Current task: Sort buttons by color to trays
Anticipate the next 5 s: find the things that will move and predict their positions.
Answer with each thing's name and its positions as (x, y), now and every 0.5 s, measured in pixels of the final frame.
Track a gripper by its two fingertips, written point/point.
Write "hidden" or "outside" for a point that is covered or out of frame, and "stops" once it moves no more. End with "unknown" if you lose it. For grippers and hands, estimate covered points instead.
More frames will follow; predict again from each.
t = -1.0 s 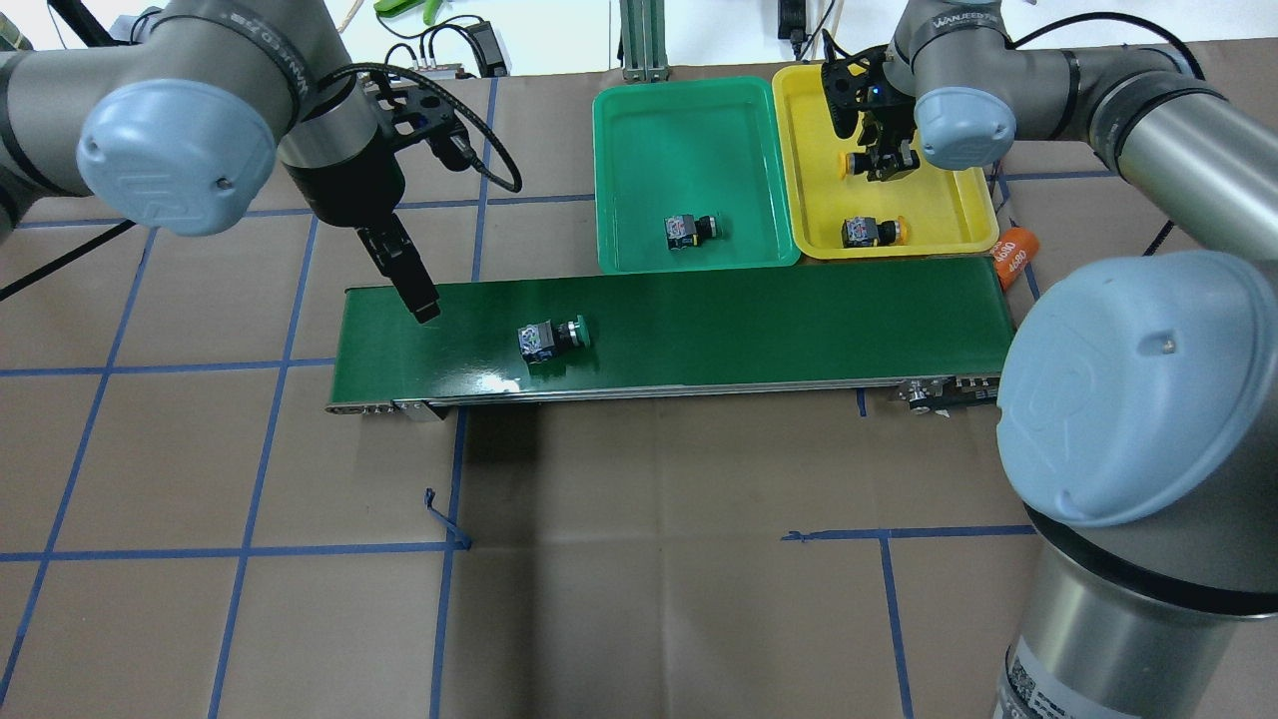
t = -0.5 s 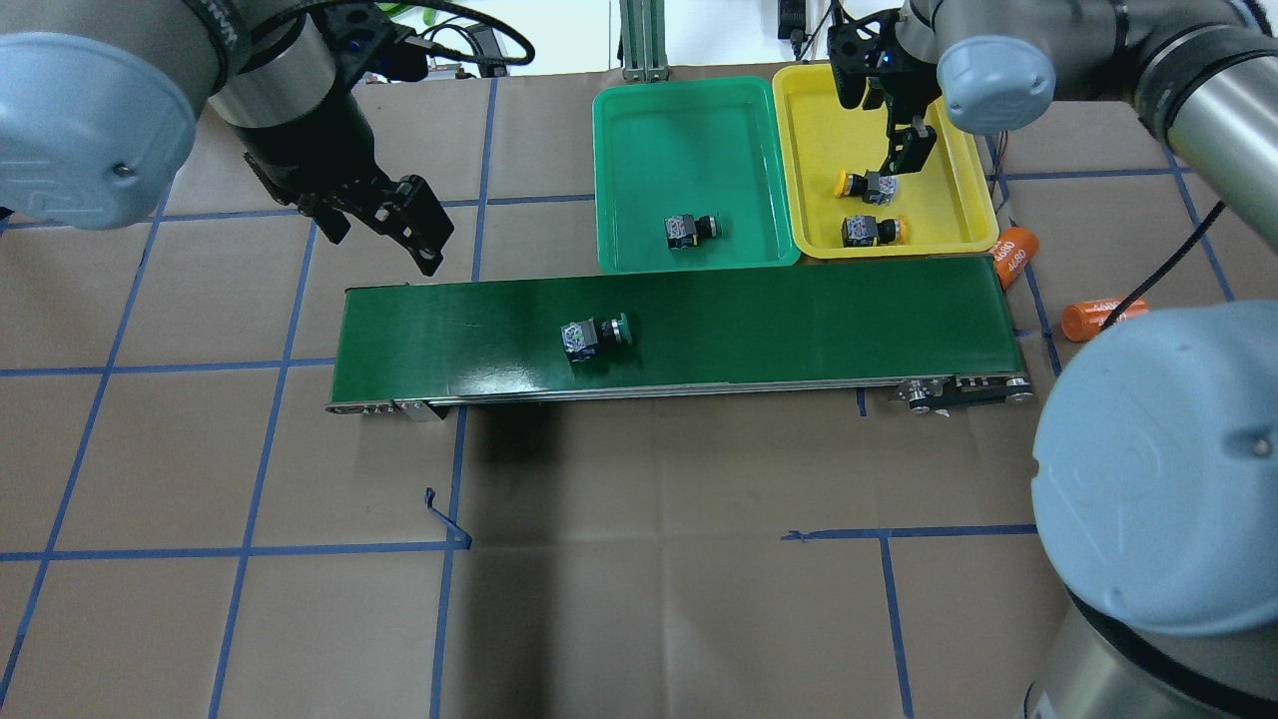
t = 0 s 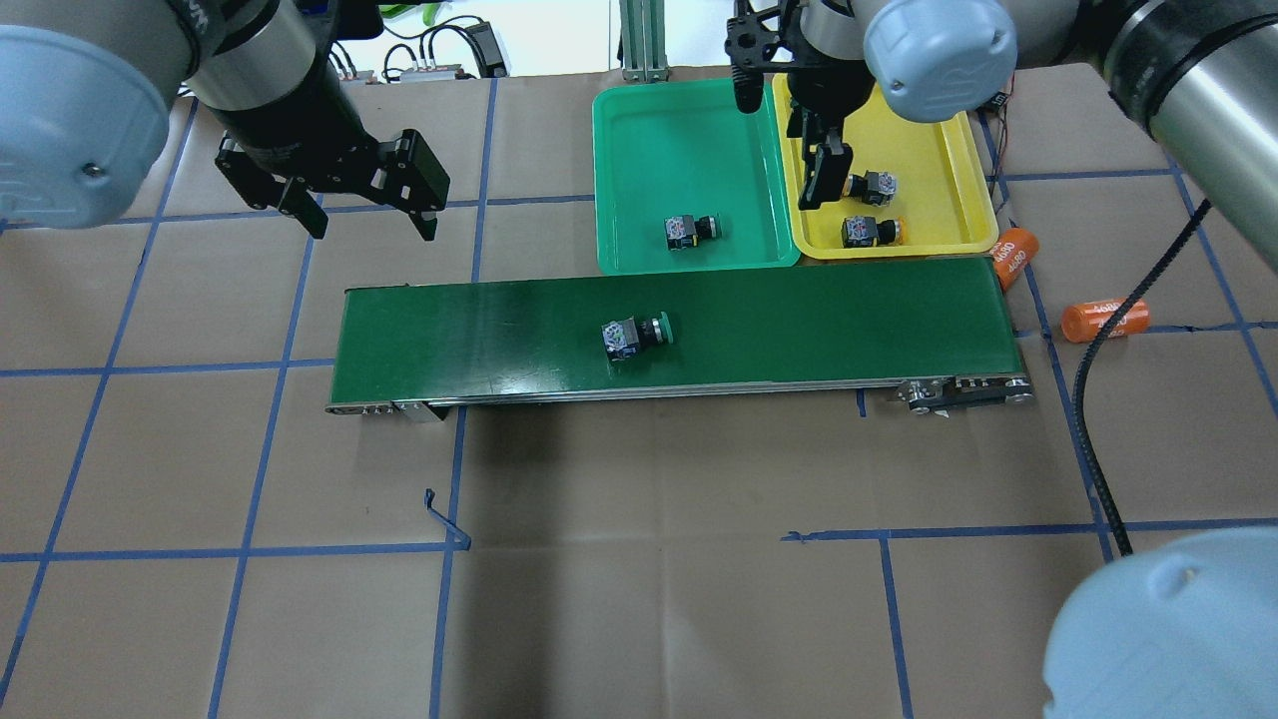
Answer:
green push button: (637, 336) (680, 334) (720, 332) (766, 321) (811, 311) (839, 279) (818, 191) (771, 188) (721, 192) (683, 196) (683, 196)
robot's right gripper: (809, 204)/(798, 137) (736, 263)/(733, 196) (710, 350)/(707, 284) (761, 373)/(749, 308) (794, 350)/(788, 317) (843, 301)/(838, 271) (812, 206)/(808, 175) (711, 163)/(708, 135) (681, 181)/(676, 131) (709, 169)/(707, 104) (762, 171)/(795, 109)

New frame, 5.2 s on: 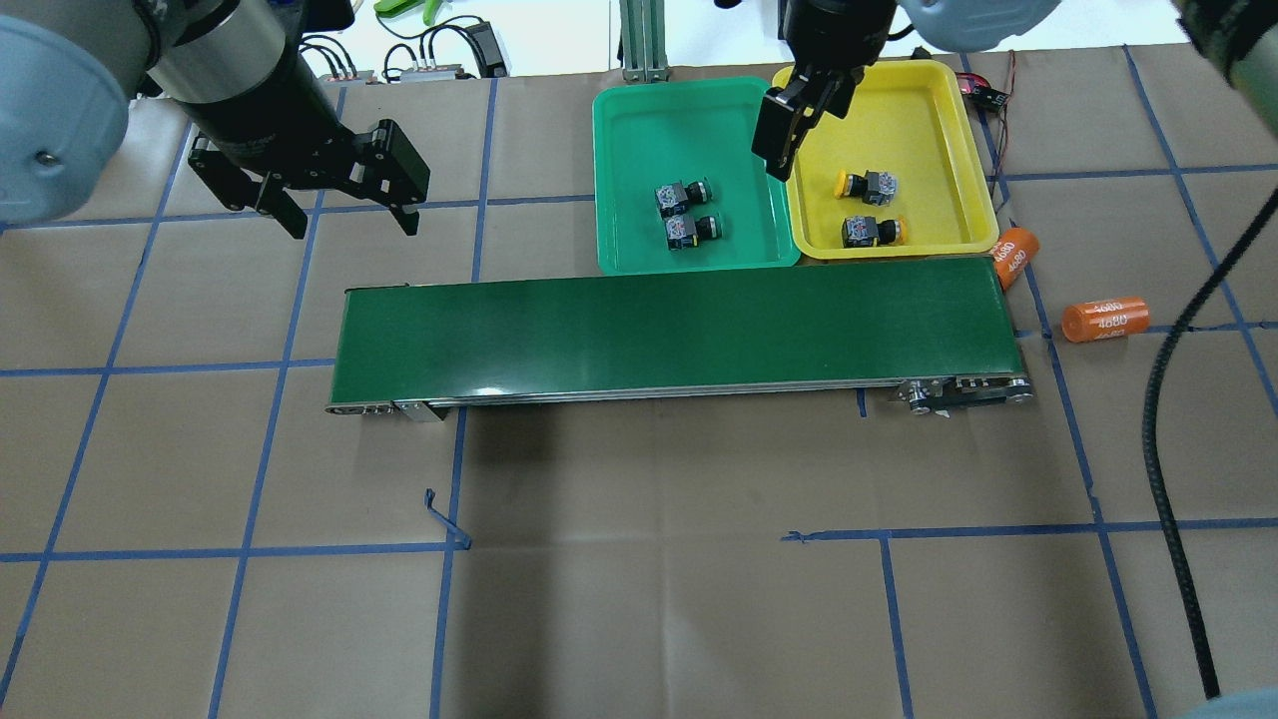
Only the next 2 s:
robot's right gripper: (779, 173)/(834, 116) (849, 182)/(939, 144) (906, 251)/(1014, 230) (897, 220)/(1014, 217) (884, 218)/(995, 219)

